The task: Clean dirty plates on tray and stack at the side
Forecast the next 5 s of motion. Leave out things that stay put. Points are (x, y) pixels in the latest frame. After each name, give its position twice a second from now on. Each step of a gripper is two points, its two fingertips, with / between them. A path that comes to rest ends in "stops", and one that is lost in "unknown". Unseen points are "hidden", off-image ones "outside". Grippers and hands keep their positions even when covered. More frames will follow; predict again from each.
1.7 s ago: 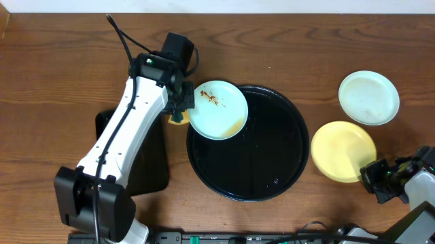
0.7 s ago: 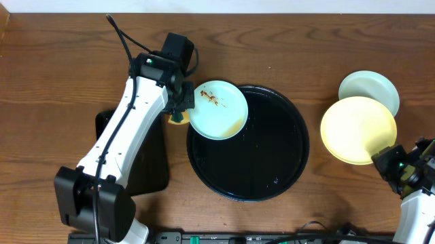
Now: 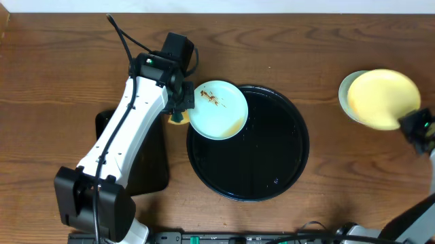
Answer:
yellow plate: (384, 99) (375, 95) (352, 86) (347, 83) stops
pale green plate: (369, 98) (369, 98) (352, 87) hidden hidden hidden hidden hidden hidden hidden hidden
pale green plate: (217, 110) (217, 110) (217, 110) (217, 110) (217, 110) (217, 110) (211, 113) (215, 122) (230, 124) (237, 127) (240, 131)
yellow and green sponge: (179, 116) (179, 116) (179, 116) (173, 117) (143, 120) (137, 129) (137, 134) (137, 134) (151, 131) (155, 140) (157, 150)
robot's left gripper: (175, 105)/(176, 105) (175, 105)/(176, 105) (175, 105)/(176, 105) (173, 105)/(174, 105) (135, 107)/(136, 107) (130, 126)/(131, 126) (130, 126)/(131, 126) (130, 126)/(131, 126) (146, 121)/(147, 121) (154, 146)/(155, 145) (154, 145)/(155, 145)
robot's right gripper: (407, 121)/(407, 121) (397, 118)/(397, 118) (361, 94)/(373, 116) (378, 71)/(398, 97) (299, 85)/(328, 99) (248, 101)/(267, 106) (236, 117)/(239, 118) (242, 125)/(242, 125) (259, 123)/(259, 123) (266, 122)/(266, 122) (261, 144)/(273, 145)

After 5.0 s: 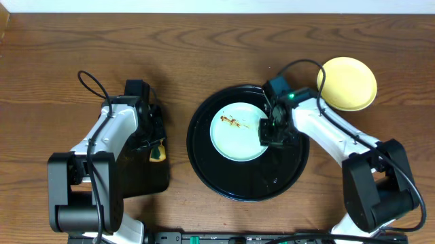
pale green plate: (240, 131) (234, 132) (231, 132) (231, 132) (231, 132) (232, 133) (231, 135) (230, 136) (229, 139) stops
yellow and green sponge: (157, 150) (157, 150) (157, 145) (158, 134) (215, 124) (238, 134) (229, 138) (218, 127) (210, 135) (233, 140) (229, 139)
robot's left gripper: (154, 145)/(155, 145) (154, 146)/(155, 145) (153, 143)/(155, 143) (154, 130)/(155, 130) (214, 122)/(215, 122) (236, 132)/(237, 132) (224, 138)/(225, 137) (212, 119)/(213, 119) (203, 133)/(204, 133) (235, 140)/(236, 140) (223, 125)/(224, 125)
robot's right gripper: (261, 144)/(273, 145) (259, 141)/(259, 141) (258, 141)/(258, 141) (258, 141)/(258, 141) (258, 141)/(258, 141) (258, 143)/(258, 143) (257, 145)/(257, 145) (257, 146)/(257, 146) stops

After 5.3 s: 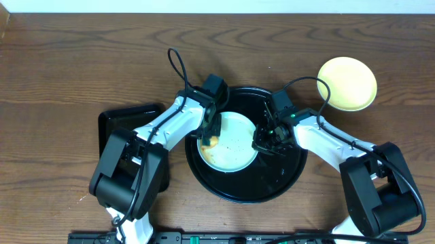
yellow and green sponge: (209, 138) (224, 150) (228, 143) (232, 136) (229, 137) (223, 141) (210, 142) (200, 130) (172, 120) (156, 120) (154, 122)
robot's left gripper: (203, 133)/(204, 133) (223, 148)/(224, 148) (236, 150)/(237, 150) (230, 134)/(231, 134) (239, 135)/(240, 135) (223, 138)/(224, 138) (201, 138)/(202, 138) (200, 131)/(201, 131) (159, 109)/(160, 108) (145, 109)/(146, 108) (144, 113)/(146, 113)
robot's right gripper: (256, 149)/(256, 149) (257, 149)/(257, 149) (257, 150)/(257, 150) (256, 150)/(256, 150) (257, 150)/(257, 150) (257, 150)/(257, 150) (256, 150)/(256, 150) (256, 148)/(256, 148) (266, 124)/(266, 124) (257, 131)/(277, 138) (249, 145)/(260, 152)

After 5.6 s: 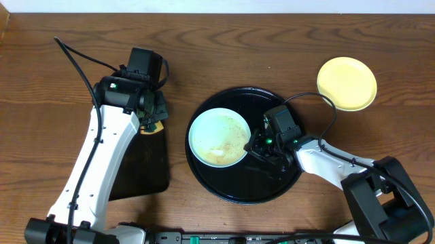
pale green plate: (220, 138) (237, 137) (273, 127) (303, 110) hidden (280, 113) (282, 120) (328, 101) (362, 128) (369, 143) (368, 142)
yellow and green sponge: (152, 125) (152, 125) (154, 126) (160, 128) (166, 127) stops
robot's left gripper: (144, 115)/(145, 115) (144, 115)/(145, 115) (145, 113)/(146, 112) (155, 120)/(156, 120) (161, 118)/(162, 118) stops
robot's right gripper: (245, 148)/(245, 148) (267, 140)/(267, 140) (305, 127)/(305, 127) (332, 98)/(332, 98) (321, 98)/(321, 98) (300, 103)/(300, 103) (300, 107)/(300, 107) (359, 95)/(359, 95) (363, 111)/(363, 111) (357, 107)/(370, 117) (400, 144)/(409, 157)

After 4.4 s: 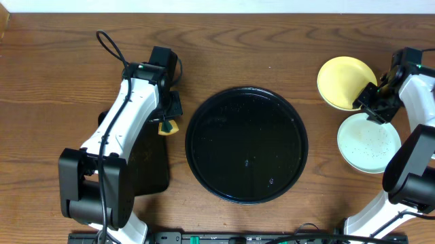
pale green plate: (369, 143) (369, 143) (364, 138) (362, 132) (369, 121) (367, 98) (346, 86) (343, 81) (344, 76) stops
yellow and green sponge: (168, 126) (168, 126) (168, 126) (168, 126) (169, 126) (170, 125) (170, 125) (170, 125) (170, 125) (150, 131) (141, 144)
robot's left gripper: (163, 117)/(164, 117) (162, 118)/(164, 118) (162, 118)/(164, 118) (162, 118)/(164, 118) (164, 118)/(165, 118) (164, 117)/(166, 117) (164, 117)/(166, 117) (164, 117)/(166, 117) (164, 117)/(166, 117) (146, 121)/(148, 121) (135, 138)/(137, 138)
robot's right gripper: (354, 107)/(366, 117) (400, 135)/(410, 148) (372, 154)/(382, 171) (374, 159)/(374, 159) (392, 146)/(392, 146) (396, 123)/(396, 123) (356, 109)/(356, 109) (366, 100)/(366, 100) (363, 81)/(376, 107) (373, 54)/(394, 80) (353, 50)/(382, 72)

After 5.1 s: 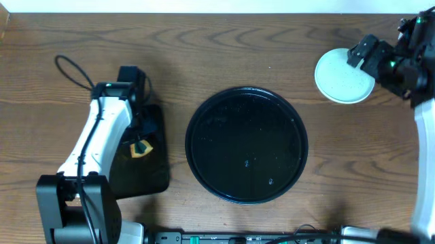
yellow and green sponge: (141, 146) (121, 154) stops
robot's left gripper: (132, 140)/(134, 139) (117, 145)/(140, 131) (135, 117)/(163, 112) (133, 132)/(167, 135) (114, 144)/(154, 149) (111, 144)/(152, 148) (111, 145)/(152, 149) (111, 145)/(152, 149) (99, 111)/(144, 116) (61, 149)/(109, 153) (89, 140)/(129, 140)
robot's right gripper: (349, 53)/(380, 73) (344, 68)/(380, 83) (350, 74)/(396, 75) (361, 94)/(417, 85) (357, 109)/(411, 101) (347, 143)/(396, 138) (345, 151)/(394, 147) stops

